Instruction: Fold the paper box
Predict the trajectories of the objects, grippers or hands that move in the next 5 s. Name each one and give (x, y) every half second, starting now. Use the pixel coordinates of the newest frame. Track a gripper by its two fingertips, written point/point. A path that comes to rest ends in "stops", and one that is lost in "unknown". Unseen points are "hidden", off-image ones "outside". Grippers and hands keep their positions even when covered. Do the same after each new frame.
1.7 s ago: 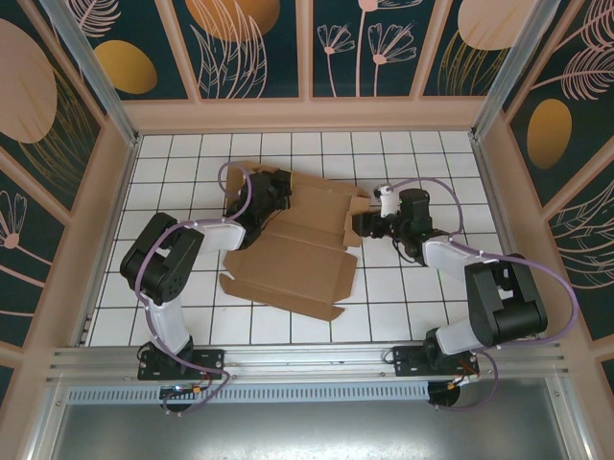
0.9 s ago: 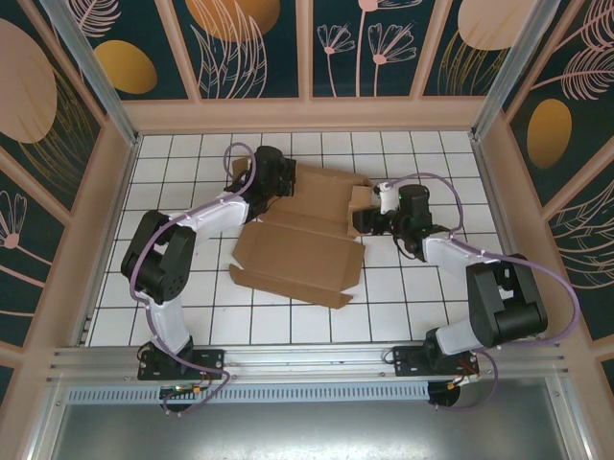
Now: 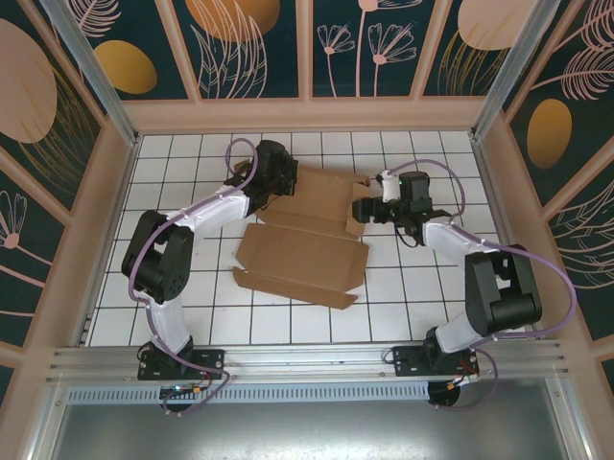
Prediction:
brown cardboard box: (303, 232) (298, 234) (295, 238) (294, 240) (299, 232) (303, 222) (302, 222) stops
robot's right gripper: (355, 206)/(378, 203) (362, 211)/(377, 208) (352, 217)/(368, 214) (349, 216)/(368, 212) (362, 195)/(384, 190) (388, 184)/(404, 182) (379, 217)/(397, 213) (363, 212)/(380, 207) (355, 219)/(372, 212) (355, 217)/(365, 213) (355, 214)/(370, 210)

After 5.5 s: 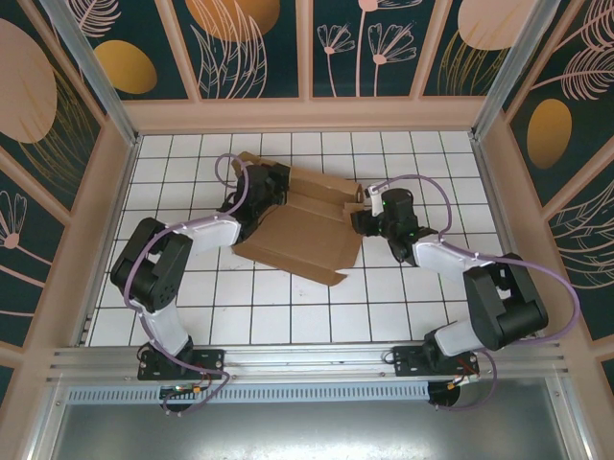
robot's right gripper: (356, 214)/(375, 208) (350, 206)/(360, 203) (353, 200)/(367, 199) (351, 202)/(371, 198) (345, 198)/(363, 193) (351, 200)/(367, 196) (352, 202)/(366, 199) (354, 186)/(363, 186) (347, 197)/(372, 194) (367, 190)/(385, 184) (351, 188)/(363, 183)

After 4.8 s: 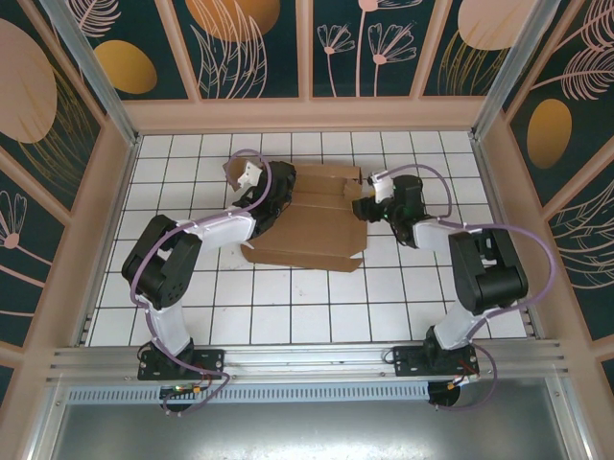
robot's left gripper: (287, 168)/(287, 168) (285, 167)/(285, 167) (282, 169)/(282, 169) (283, 169)/(283, 169) (283, 168)/(283, 168) (284, 167)/(284, 167) (283, 168)/(283, 168) (282, 168)/(282, 168) (277, 167)/(277, 167) (277, 175)/(278, 169) (279, 170)/(279, 167)
robot's right gripper: (355, 201)/(370, 194) (350, 183)/(357, 180) (348, 179)/(356, 176) (346, 182)/(363, 180) (349, 188)/(369, 185) (350, 192)/(363, 189) (347, 184)/(357, 182) (352, 180)/(354, 180) (348, 177)/(350, 177) (343, 184)/(359, 182) (346, 183)/(374, 178)

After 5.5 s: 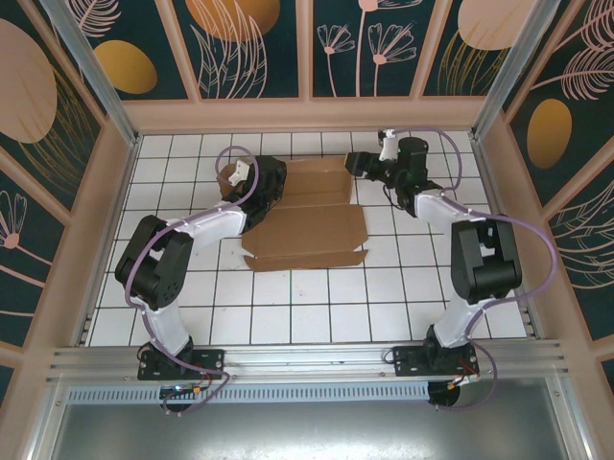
brown cardboard box: (299, 213) (299, 213) (300, 213) (303, 212) (305, 213) (311, 222) stops
robot's left gripper: (279, 169)/(280, 166) (281, 169)/(282, 166) (282, 168)/(283, 165) (284, 166)/(284, 164) (280, 179)/(283, 168) (256, 198)/(272, 171) (246, 189)/(265, 173) (267, 188)/(278, 179) (256, 184)/(269, 175) (258, 209)/(258, 208) (259, 207)/(259, 207)
robot's right gripper: (347, 157)/(364, 158) (351, 173)/(365, 173) (343, 193)/(357, 189) (352, 182)/(356, 181) (355, 181)/(356, 181) (360, 187)/(361, 187) (362, 193)/(363, 193) stops

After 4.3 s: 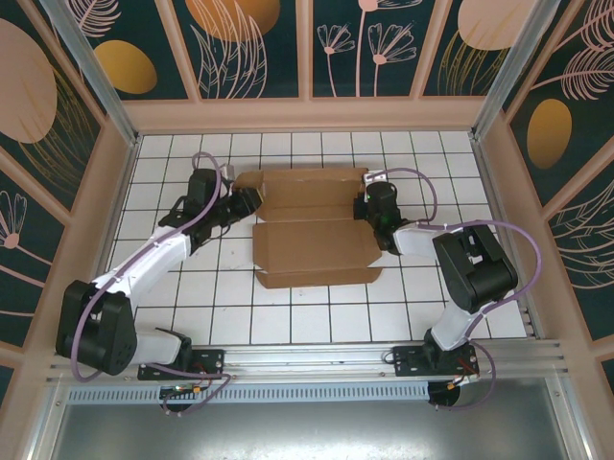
robot's left gripper: (253, 200)/(259, 197) (262, 211)/(262, 211) (250, 201)/(250, 201) (247, 204)/(247, 204) (242, 213)/(242, 213) (251, 213)/(251, 212) (268, 213)/(269, 212) (257, 219)/(259, 218) (227, 209)/(227, 209) (227, 195)/(234, 192) (238, 188)/(245, 187)

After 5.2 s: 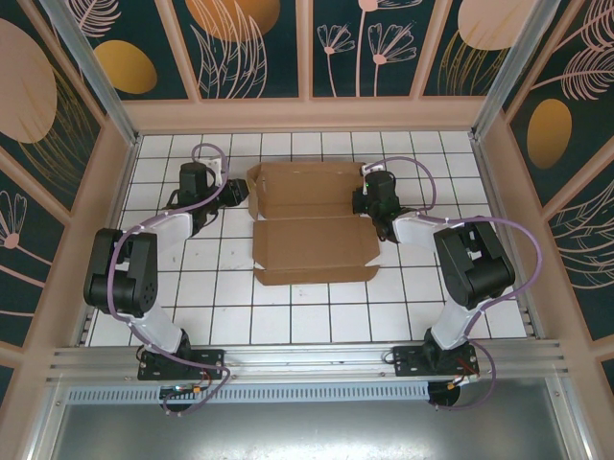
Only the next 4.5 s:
brown cardboard box: (312, 221) (310, 218) (309, 217) (308, 220) (308, 221) (306, 218) (302, 217) (298, 213) (299, 217) (296, 218)
robot's left gripper: (240, 187)/(247, 185) (240, 179)/(248, 177) (237, 179)/(245, 177) (221, 198)/(229, 196) (227, 205)/(232, 203) (240, 201)/(247, 198) (233, 195)/(243, 194) (238, 183)/(250, 184) (249, 180)/(253, 181) (246, 181)/(247, 181)
robot's right gripper: (362, 191)/(363, 191) (362, 190)/(363, 190) (362, 190)/(363, 189) (358, 188)/(358, 188) (356, 187)/(357, 187) (354, 187)/(355, 186) (353, 187)/(354, 187) (351, 187)/(352, 187) stops

